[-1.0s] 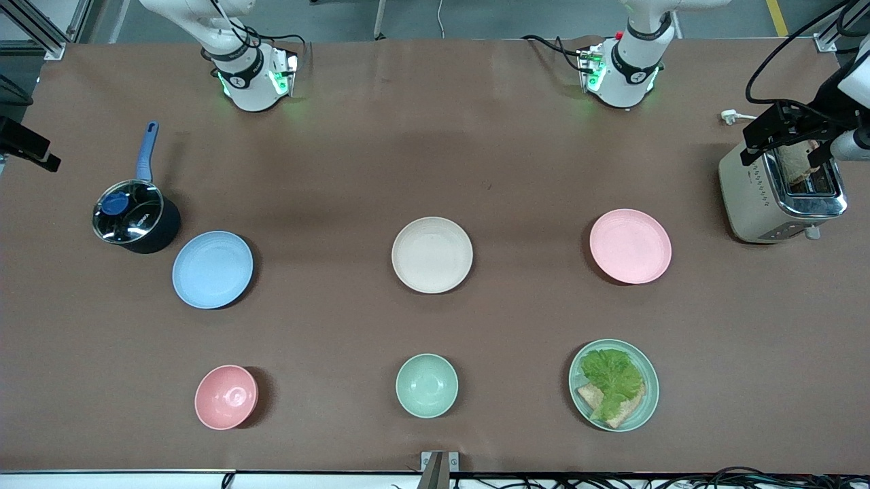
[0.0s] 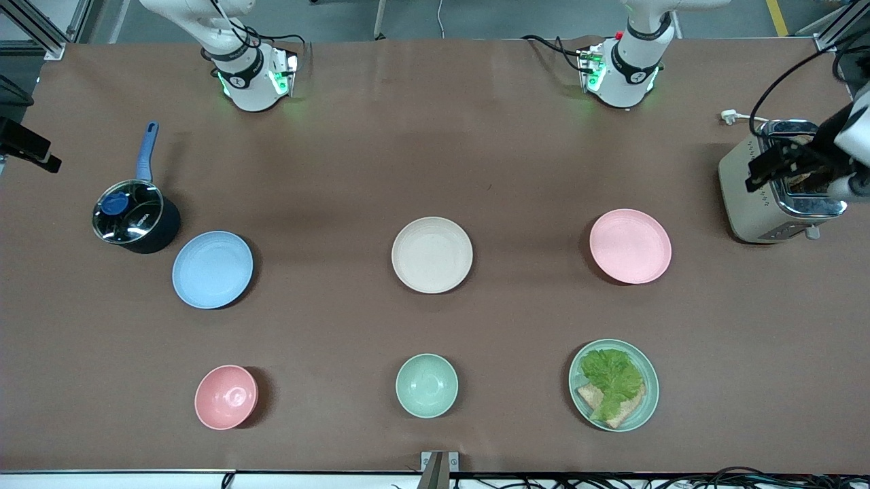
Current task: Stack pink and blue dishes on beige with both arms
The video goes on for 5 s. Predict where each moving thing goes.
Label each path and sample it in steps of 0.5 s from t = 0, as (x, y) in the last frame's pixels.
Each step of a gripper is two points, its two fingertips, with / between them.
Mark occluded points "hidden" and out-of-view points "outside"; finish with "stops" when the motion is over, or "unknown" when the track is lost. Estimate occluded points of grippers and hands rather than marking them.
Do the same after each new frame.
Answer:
pink plate: (631, 246) (631, 246) (631, 246) (632, 247) (625, 256) (553, 250) (475, 243) (443, 244) (434, 250) stops
blue plate: (212, 269) (212, 269) (212, 269) (212, 269) (212, 269) (208, 273) (203, 277) (248, 274) (319, 266) (375, 257) (418, 251)
robot's left gripper: (750, 187)/(804, 186) (695, 234)/(738, 239) (666, 257)/(700, 261) (664, 250)/(682, 252) (663, 254)/(665, 254) (598, 244)/(599, 245) (502, 243)/(503, 243) (464, 235)/(466, 235) (462, 248)/(464, 248) (463, 256)/(482, 257) (526, 258)/(560, 262)
robot's right gripper: outside/(56, 167) (70, 248)/(114, 249) (121, 281)/(153, 277) (153, 281)/(177, 276) (179, 271)/(191, 269) (176, 273)/(177, 272) (150, 273)/(151, 273) (205, 279)/(206, 279) (283, 264)/(285, 265) (335, 250)/(337, 250) (378, 244)/(380, 244)

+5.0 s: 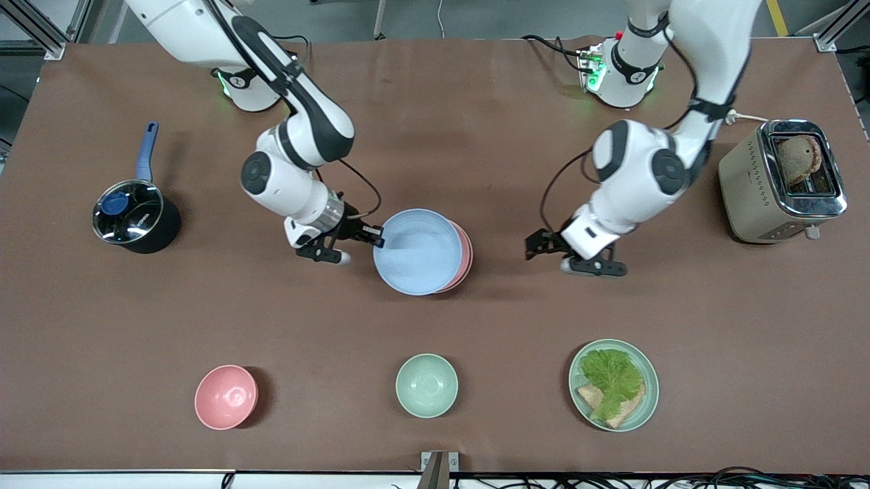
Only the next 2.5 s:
robot's left gripper: (527, 258)/(562, 262) (638, 247)/(678, 258) (733, 183)/(788, 192) (784, 144)/(848, 152) (802, 139)/(869, 144) (789, 139)/(856, 143)
robot's right gripper: (379, 244)/(381, 244) (386, 245)/(388, 245) (377, 244)/(395, 247) (273, 224)/(310, 228) (72, 186)/(118, 196) outside/(52, 170)

